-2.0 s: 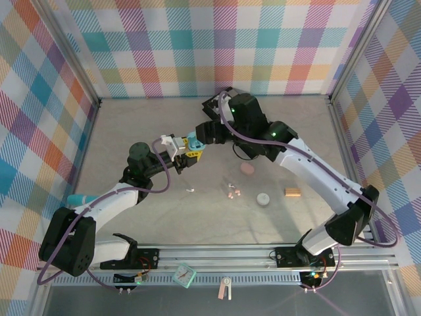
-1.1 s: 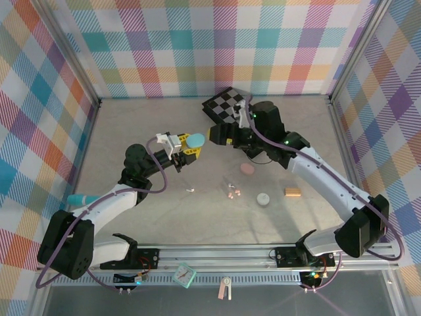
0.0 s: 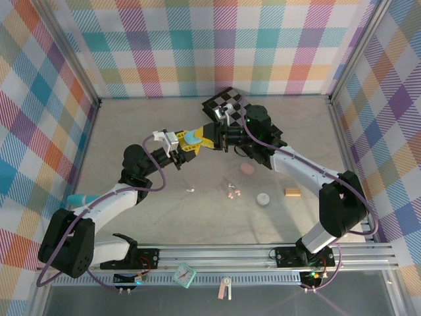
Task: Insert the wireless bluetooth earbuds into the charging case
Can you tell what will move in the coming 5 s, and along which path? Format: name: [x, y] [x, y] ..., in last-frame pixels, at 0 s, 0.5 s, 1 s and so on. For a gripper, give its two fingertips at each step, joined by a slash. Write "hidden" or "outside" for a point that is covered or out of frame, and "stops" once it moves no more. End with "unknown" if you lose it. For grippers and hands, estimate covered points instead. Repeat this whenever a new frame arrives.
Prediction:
blue earbud charging case: [193, 138] [199, 138] [201, 136] [200, 138] [199, 140] stops
pink earbud charging case: [247, 169] [247, 169] [247, 169] [247, 169] [247, 169] [247, 169] hidden hidden [246, 167] [237, 165] [220, 167]
robot's left gripper: [195, 136]/[200, 143] [185, 132]/[201, 152] [176, 150]/[194, 166] [175, 152]/[193, 167] [176, 153]/[194, 166] [180, 150]/[196, 166] [184, 151]/[199, 167] [184, 151]/[199, 167] [184, 151]/[200, 167] [203, 153]/[213, 174] [216, 160]/[218, 179]
robot's right gripper: [195, 136]/[196, 139] [201, 136]/[204, 139] [202, 134]/[206, 135] [193, 137]/[197, 138] [191, 136]/[200, 137] [218, 145]/[235, 138] [242, 169]/[252, 159] [247, 177]/[255, 169] [248, 174]/[252, 170] [240, 168]/[244, 162] [227, 174]/[228, 167]

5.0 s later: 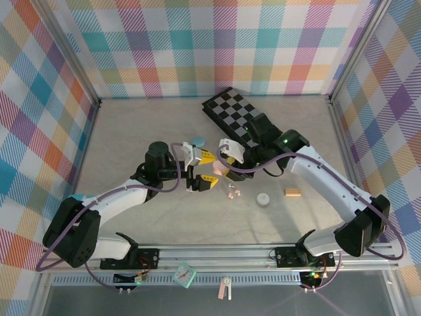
pink earbud charging case: [220, 167] [216, 167] [168, 207] [136, 229] [124, 236] [124, 236] [124, 236] [124, 236] [124, 236] [137, 231] [141, 228]
robot's left gripper: [216, 160]/[218, 179] [219, 166]/[219, 179] [218, 166]/[219, 177] [194, 147]/[207, 163] [148, 145]/[170, 139] [111, 209]/[129, 188] [106, 228]/[121, 206] [116, 234]/[126, 211] [115, 238]/[124, 215] [134, 224]/[144, 202] [133, 210]/[146, 188]
robot's right gripper: [227, 174]/[228, 167] [224, 173]/[225, 166] [225, 172]/[226, 164] [223, 175]/[231, 159] [215, 181]/[222, 162] [210, 185]/[216, 166] [212, 188]/[218, 169] [212, 185]/[218, 167] [212, 185]/[219, 166] [212, 184]/[219, 166] [214, 188]/[221, 169]

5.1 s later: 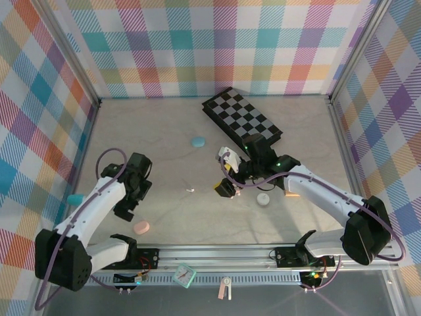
pink earbud charging case: [141, 227] [141, 227] [142, 227] [143, 227] [150, 207] [176, 176] [198, 168] [197, 165] [198, 165] [204, 166] [209, 165]
robot's left gripper: [129, 214]/[141, 192] [131, 236]/[140, 212] [140, 234]/[146, 217] [137, 236]/[140, 223] [139, 221]/[142, 212] [176, 175]/[180, 166] [193, 170]/[198, 161] [193, 166]/[197, 158] [193, 167]/[198, 156] [188, 173]/[197, 151] [195, 175]/[204, 154]
robot's right gripper: [214, 188]/[221, 170] [213, 188]/[220, 170] [215, 190]/[222, 171] [216, 191]/[223, 172] [213, 187]/[222, 171] [201, 169]/[210, 165] [201, 166]/[207, 164] [199, 168]/[204, 167] [199, 165]/[202, 164] [209, 169]/[211, 165] [214, 170]/[216, 165]

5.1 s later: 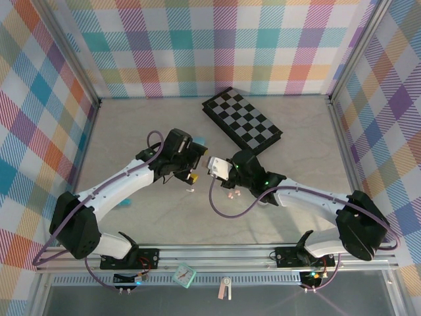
pink earbud charging case: [210, 165] [210, 165] [210, 164] [211, 166] [214, 175] [212, 176] [212, 176] [212, 176] [213, 176] [215, 173] [223, 159]
robot's left gripper: [197, 174]/[205, 155] [204, 170]/[209, 159] [206, 167]/[209, 162] [211, 161]/[216, 158] [215, 174]/[219, 172] [207, 175]/[222, 171] [199, 168]/[219, 165] [205, 176]/[221, 176] [208, 179]/[216, 179] [208, 171]/[216, 172] [218, 159]/[224, 165]
robot's right gripper: [214, 170]/[215, 165] [213, 172]/[214, 167] [212, 175]/[215, 166] [219, 176]/[230, 159] [224, 176]/[236, 161] [225, 174]/[238, 161] [231, 168]/[244, 158] [232, 168]/[246, 158] [233, 168]/[247, 159] [249, 154]/[263, 151] [252, 151]/[261, 156]

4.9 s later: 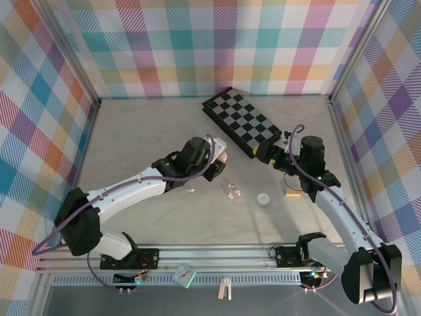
pink earbud charging case: [221, 157] [232, 165] [234, 167] [234, 167] [234, 155] [232, 147] [230, 140] [229, 141] [229, 141] [229, 145] [224, 153]
robot's left gripper: [216, 158]/[223, 163] [228, 163]/[232, 171] [230, 164]/[233, 172] [230, 163]/[234, 171] [216, 150]/[229, 172] [222, 136]/[231, 155] [229, 137]/[234, 151] [230, 140]/[232, 148] [230, 140]/[232, 148] [230, 146]/[232, 153] [223, 152]/[225, 160]
robot's right gripper: [254, 150]/[264, 154] [244, 160]/[251, 165] [232, 160]/[238, 165] [231, 164]/[233, 166] [234, 153]/[235, 156] [233, 139]/[232, 143] [232, 136]/[230, 140] [231, 137]/[230, 141] [231, 138]/[229, 142] [231, 138]/[230, 150] [235, 143]/[245, 138]

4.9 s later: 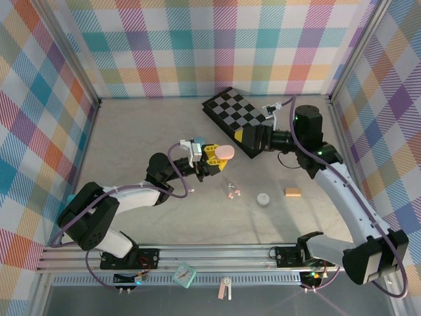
pink earbud charging case: [224, 152] [224, 155] [224, 155] [222, 155] [215, 152] [209, 149] stops
robot's left gripper: [224, 151]/[226, 158] [223, 154]/[225, 162] [223, 155]/[225, 162] [224, 156]/[225, 164] [220, 152]/[222, 160] [209, 152]/[211, 159] stops
robot's right gripper: [235, 136]/[243, 138] [225, 162]/[235, 142] [225, 161]/[237, 140] [226, 148]/[241, 128] [227, 148]/[242, 129] [249, 150]/[264, 153] [232, 179]/[242, 181] [228, 183]/[236, 183] [230, 188]/[237, 188] [232, 192]/[237, 192] [232, 193]/[236, 193]

